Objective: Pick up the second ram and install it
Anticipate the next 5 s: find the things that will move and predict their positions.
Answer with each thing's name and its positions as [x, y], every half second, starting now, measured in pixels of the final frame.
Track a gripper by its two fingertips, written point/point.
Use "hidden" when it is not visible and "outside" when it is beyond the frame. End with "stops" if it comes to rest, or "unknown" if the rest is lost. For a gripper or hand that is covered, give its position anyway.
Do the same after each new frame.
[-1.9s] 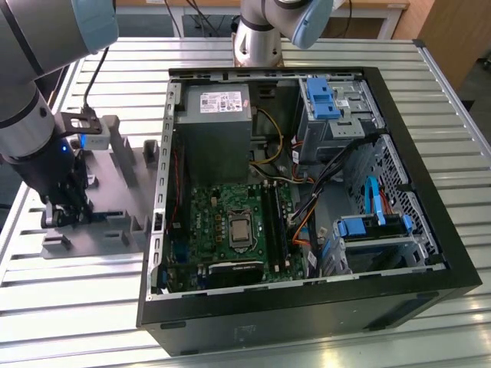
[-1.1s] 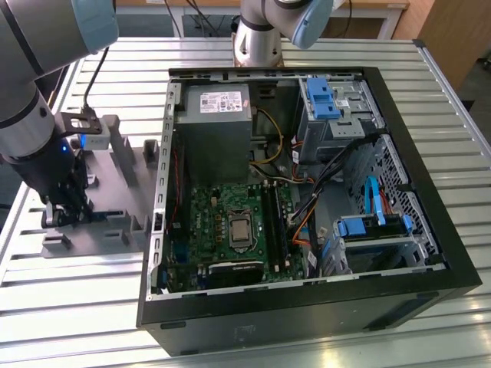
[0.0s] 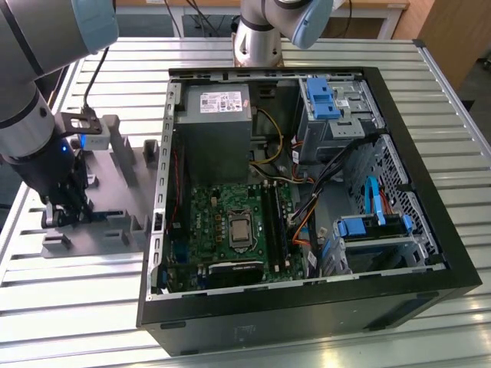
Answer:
RAM stick: [91, 216] [90, 215] [88, 214] [87, 213] [86, 212] stops
black robot gripper: [88, 219]/[90, 215] [87, 218]/[89, 213] [86, 216]/[87, 212] [85, 215]/[86, 210] [84, 214]/[85, 209] stops

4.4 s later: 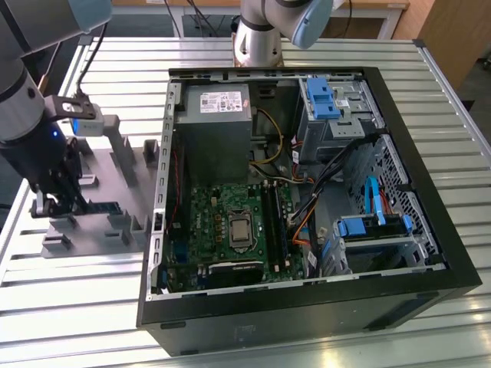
RAM stick: [84, 210] [84, 209] [83, 208] [83, 208] [82, 207] [82, 207] [82, 206] [81, 204] [80, 203] stops
black robot gripper: [82, 212]/[84, 208] [82, 211]/[83, 207] [81, 211]/[83, 206] [81, 210]/[83, 205] [81, 209]/[82, 205] [80, 209]/[82, 204] [80, 208]/[81, 203] [79, 207]/[81, 202] [79, 205]/[80, 201] stops

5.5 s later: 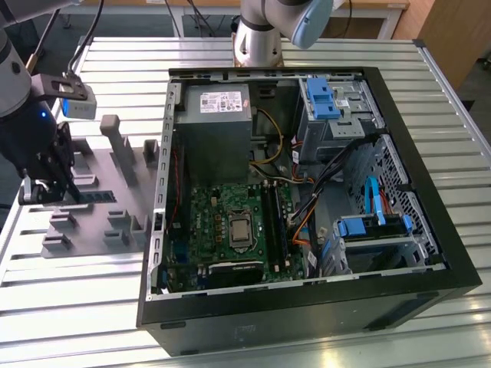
black robot gripper: [77, 201]/[78, 196] [77, 201]/[78, 196] [77, 201]/[78, 196] [76, 200]/[78, 195] [76, 199]/[77, 195] [75, 198]/[76, 194] [74, 197]/[76, 193] [74, 196]/[75, 192] [73, 195]/[74, 190] stops

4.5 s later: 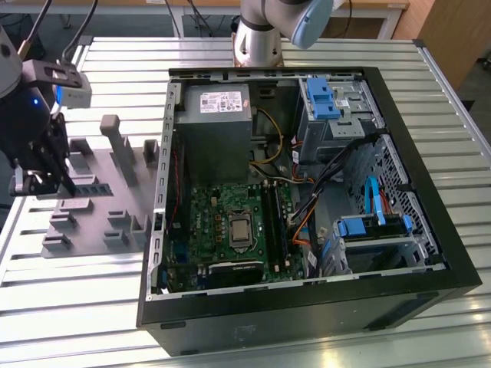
RAM stick: [73, 192] [72, 190] [72, 189] [71, 188] [70, 187] [69, 186] [69, 185] [68, 184] [67, 183] stops
black robot gripper: [72, 194]/[74, 189] [71, 193]/[73, 188] [70, 191]/[72, 187] [70, 191]/[71, 186] [69, 190]/[71, 185] [68, 189]/[70, 184] [67, 188]/[69, 183] [67, 186]/[68, 181] [66, 185]/[68, 180] stops

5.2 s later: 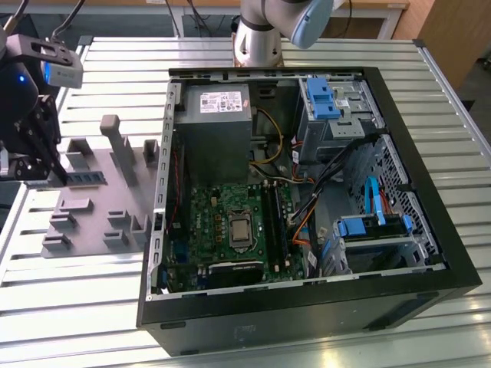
RAM stick: [65, 180] [64, 179] [64, 178] [62, 176] [61, 175] [60, 174] [58, 173] [57, 171] [56, 170] stops
black robot gripper: [64, 182]/[65, 177] [63, 181]/[64, 176] [62, 179]/[64, 175] [61, 178]/[63, 174] [60, 177]/[62, 173] [59, 176]/[61, 171] [58, 174]/[59, 170] [57, 173]/[58, 169] [56, 172]/[57, 168] stops

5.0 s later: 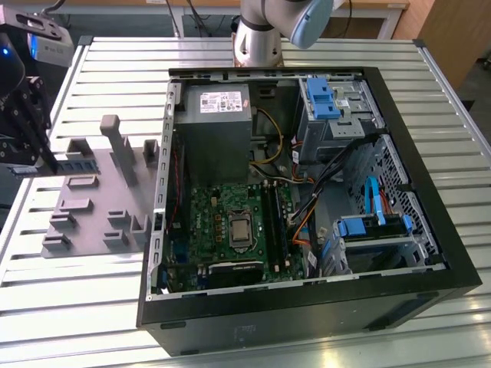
RAM stick: [54, 168] [53, 166] [52, 165] [51, 164] [50, 163] [49, 161] [48, 160] stops
black robot gripper: [54, 169]/[55, 165] [53, 169]/[54, 164] [51, 167]/[53, 163] [50, 166]/[52, 161] [49, 165]/[51, 160] [48, 163]/[50, 159] [48, 162]/[49, 157] stops

